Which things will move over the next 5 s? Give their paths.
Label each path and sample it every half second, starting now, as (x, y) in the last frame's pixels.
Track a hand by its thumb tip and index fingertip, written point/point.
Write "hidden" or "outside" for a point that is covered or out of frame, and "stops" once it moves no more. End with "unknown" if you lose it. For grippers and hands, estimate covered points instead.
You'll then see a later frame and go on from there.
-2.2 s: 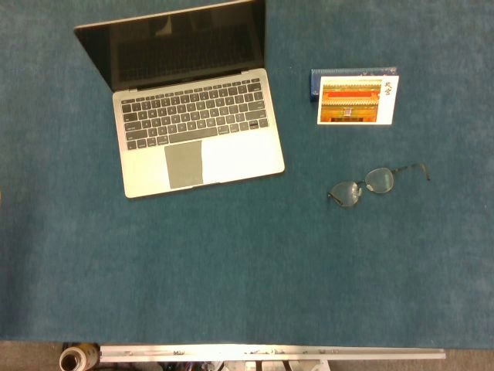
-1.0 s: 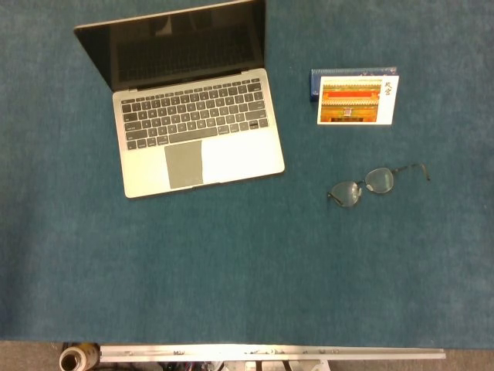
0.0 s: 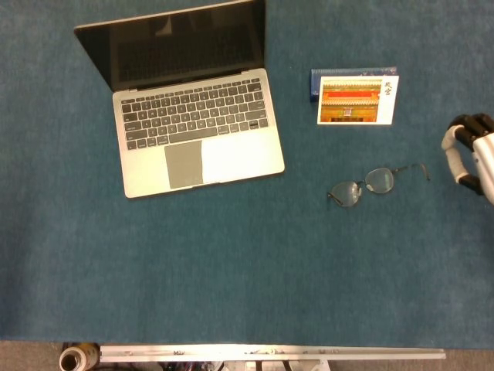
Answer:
five-fingered robot hand: (449, 150)/(445, 145) (423, 155)/(419, 151) (404, 162)/(401, 157) (390, 169)/(387, 164) (381, 174)/(378, 169) (378, 177)/(375, 172) (378, 164)/(375, 160) (376, 161)/(373, 157) (374, 166)/(371, 162) (375, 169)/(372, 165) (371, 168)/(367, 164)

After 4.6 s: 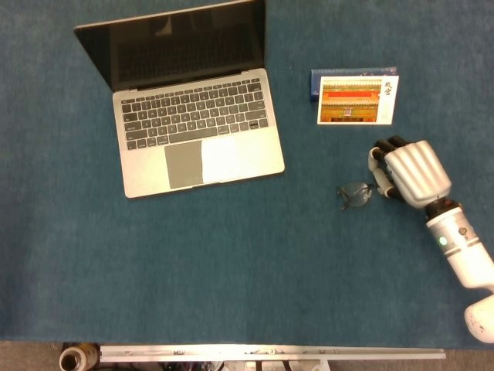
five-fingered robot hand: (375, 170)/(372, 165) (370, 167)/(366, 163) (355, 165)/(351, 161) (333, 184)/(329, 180) (316, 187)/(314, 183) (330, 178)/(328, 174) (353, 168)/(351, 165) (376, 163)/(374, 160) (393, 163)/(391, 160) (399, 167)/(397, 163) (399, 171)/(398, 167)

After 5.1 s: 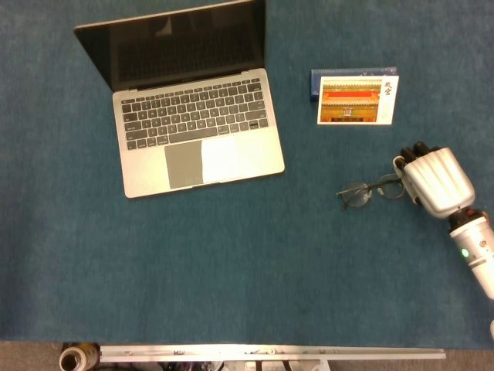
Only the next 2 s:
five-fingered robot hand: (399, 172)/(398, 168) (395, 172)/(394, 168) (383, 169)/(381, 165) stops

